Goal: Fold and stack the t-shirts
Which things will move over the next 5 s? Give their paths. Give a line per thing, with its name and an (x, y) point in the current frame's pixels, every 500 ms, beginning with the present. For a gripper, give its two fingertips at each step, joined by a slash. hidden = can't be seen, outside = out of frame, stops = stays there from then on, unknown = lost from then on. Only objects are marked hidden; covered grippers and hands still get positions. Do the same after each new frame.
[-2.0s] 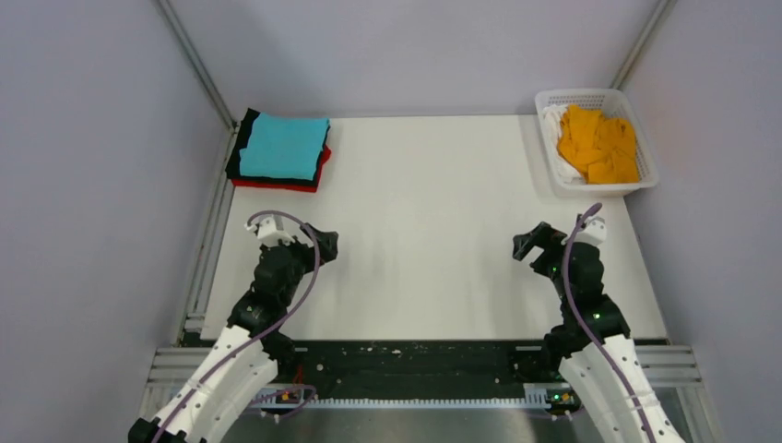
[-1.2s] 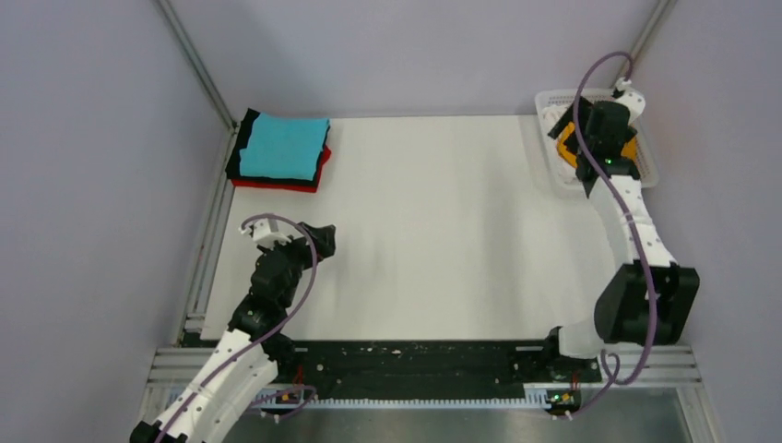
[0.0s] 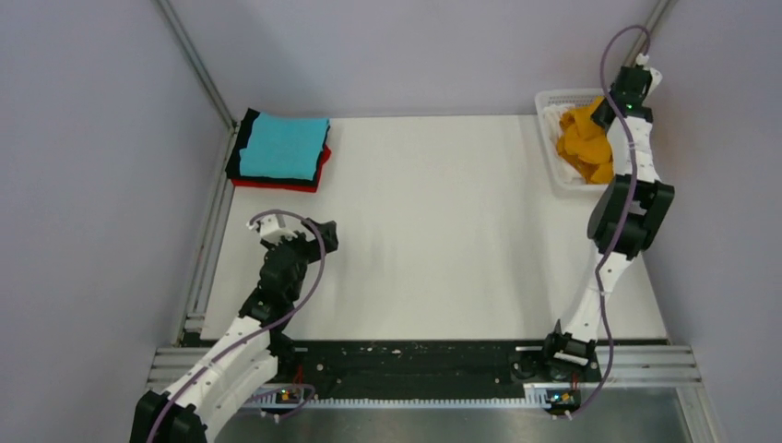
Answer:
orange t-shirt: (594, 142) (547, 99) (431, 169) (428, 229) (428, 229) (427, 229) (424, 226) (419, 215) (412, 206) (409, 236) (409, 250)
robot's left gripper: (304, 233)/(332, 222) (311, 234)/(338, 224) (304, 245)/(330, 231) (323, 255)/(349, 242) (368, 254)/(383, 248) (378, 250)/(378, 250) (370, 245)/(370, 245) (339, 193)/(339, 193) (255, 155)/(255, 155) (252, 158)/(252, 158) (306, 196)/(335, 184)
robot's right gripper: (599, 118)/(600, 119) (567, 10)/(568, 10) (465, 148)/(470, 148) (492, 227)/(524, 239) (460, 242)/(491, 232) (433, 224)/(452, 211) (445, 212)/(445, 211) (501, 166)/(502, 166) (570, 131)/(571, 131) (572, 141)/(573, 141) (500, 196)/(527, 199)

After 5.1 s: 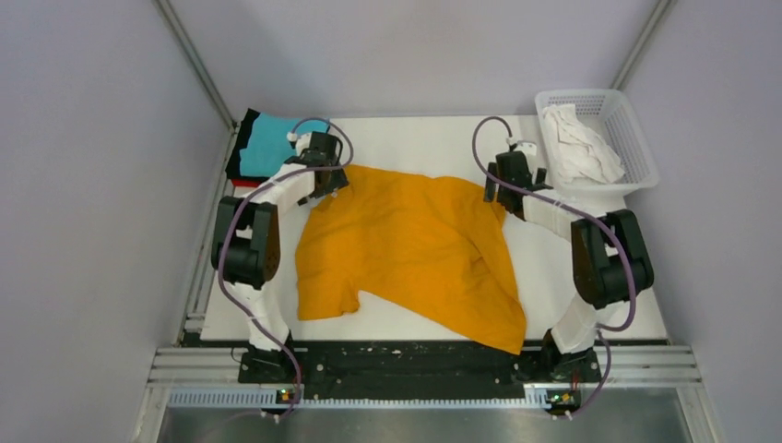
orange t-shirt: (409, 252) (409, 252) (409, 252) (406, 252) (409, 253) (415, 254) (417, 252) (424, 255) (429, 261) stops
robot's left gripper: (307, 198)/(336, 186) (342, 211)/(369, 199) (354, 232)/(379, 220) (340, 233)/(365, 219) (330, 235)/(356, 220) (333, 241)/(358, 228) (347, 230)/(371, 217) (354, 259)/(378, 245) (329, 220)/(359, 206) (312, 199)/(339, 186) (332, 204)/(336, 202)
robot's right gripper: (495, 193)/(527, 197) (456, 199)/(488, 196) (455, 208)/(469, 208) (476, 208)/(478, 208) (527, 207)/(528, 207) (539, 202)/(570, 212) (484, 234)/(515, 243) (503, 206)/(533, 220) (489, 200)/(522, 208) (469, 230)/(499, 233) (474, 226)/(505, 228)

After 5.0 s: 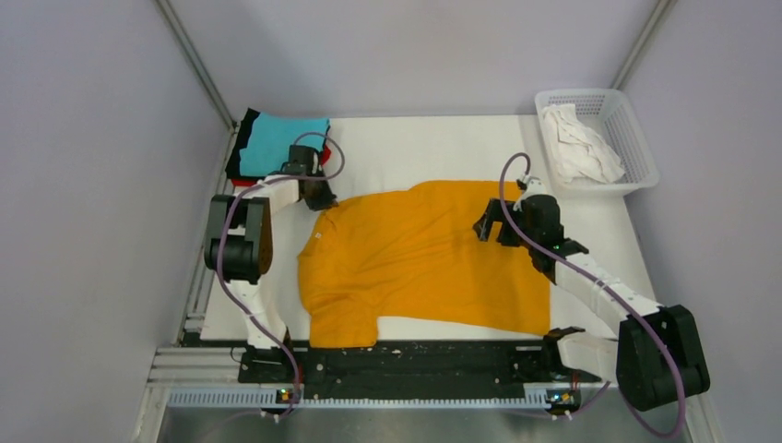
orange t-shirt: (428, 261) (435, 263) (454, 272) (455, 273) (455, 274) (456, 274) (457, 275) (458, 274) (457, 271) (441, 259) (425, 250)
robot's left gripper: (335, 205)/(336, 204) (380, 212)/(380, 212) (444, 293)/(461, 302) (427, 273)/(459, 286) (425, 280)/(451, 286) (446, 291)/(460, 295) (437, 284)/(447, 287) (448, 286)/(450, 286) (429, 257)/(429, 257) (373, 207)/(373, 207) (319, 161)/(351, 156)
robot's right gripper: (474, 226)/(505, 228) (485, 231)/(516, 236) (500, 238)/(533, 246) (500, 242)/(533, 251) (497, 242)/(530, 251) (497, 243)/(529, 252) (497, 242)/(529, 251) (497, 242)/(529, 251) (488, 247)/(520, 256) (482, 242)/(513, 252) (482, 240)/(513, 250)

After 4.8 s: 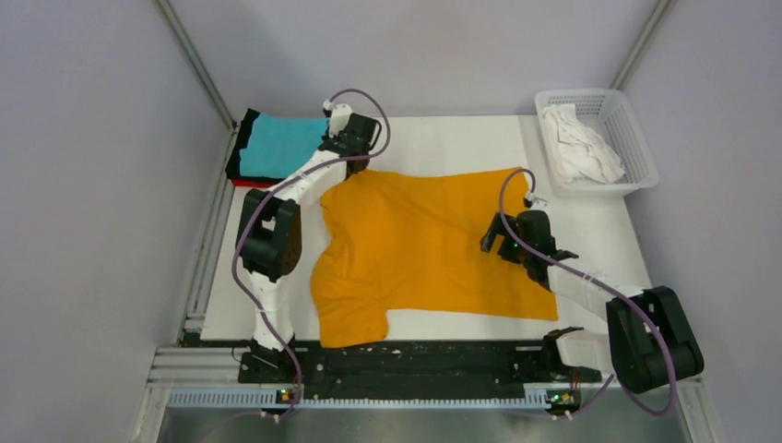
orange t-shirt: (426, 250) (424, 251) (424, 249) (432, 239) (434, 223) stops
robot's left gripper: (333, 161)/(335, 160) (335, 181)/(367, 177) (349, 252)/(381, 246) (362, 235)/(392, 226) (364, 204)/(393, 194) (338, 258)/(369, 246) (316, 289)/(343, 276) (340, 265)/(340, 265) (349, 264)/(349, 264) (345, 274)/(345, 274) (342, 273)/(342, 273)
robot's right gripper: (482, 241)/(513, 250) (482, 240)/(513, 250) (491, 234)/(522, 245) (490, 249)/(521, 260) (495, 219)/(527, 232) (513, 236)/(545, 250) (507, 249)/(539, 263) (515, 251)/(547, 267) (520, 257)/(549, 275) (521, 277)/(545, 296) (529, 291)/(535, 295)

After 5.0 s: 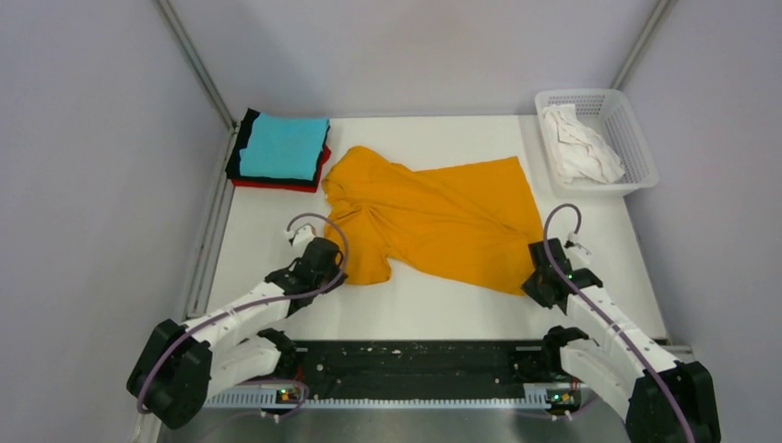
orange t-shirt: (433, 219) (429, 216) (432, 194) (413, 209) (389, 273) (416, 280) (422, 273) (423, 264) stops
robot's left gripper: (342, 274)/(342, 274) (339, 249)/(339, 249) (299, 162)/(299, 162) (208, 126)/(208, 126) (214, 124)/(214, 124) (322, 149)/(322, 149) (347, 156)/(347, 156) (351, 143)/(354, 142) (343, 154)/(370, 146) (365, 181)/(389, 167) (366, 181)/(389, 166)
robot's right gripper: (529, 290)/(534, 294) (530, 259)/(530, 259) (574, 185)/(575, 185) (637, 160)/(638, 161) (621, 180)/(622, 181) (560, 197)/(561, 198) (544, 196)/(545, 196) (538, 180)/(538, 181) (516, 160)/(547, 175) (474, 229)/(505, 237) (470, 224)/(500, 231)

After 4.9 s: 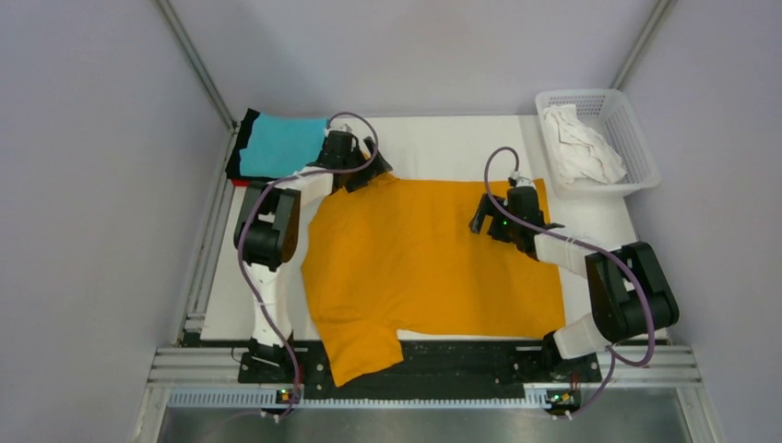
orange t-shirt: (423, 262) (423, 260) (423, 258) (423, 257) (424, 254) (426, 229) (426, 217) stops
robot's left gripper: (367, 182)/(389, 168) (372, 167)/(394, 152) (392, 131)/(410, 115) (352, 147)/(383, 136) (338, 242)/(368, 233) (343, 202)/(370, 188) (342, 209)/(370, 196) (346, 267)/(378, 258) (333, 320)/(367, 314) (333, 335)/(361, 332) (339, 325)/(357, 322)
robot's right gripper: (470, 225)/(500, 232) (470, 224)/(500, 231) (471, 223)/(501, 230) (482, 224)/(515, 232) (496, 242)/(529, 253) (498, 209)/(529, 221) (498, 204)/(530, 216) (519, 239)/(548, 258) (519, 247)/(548, 266) stops

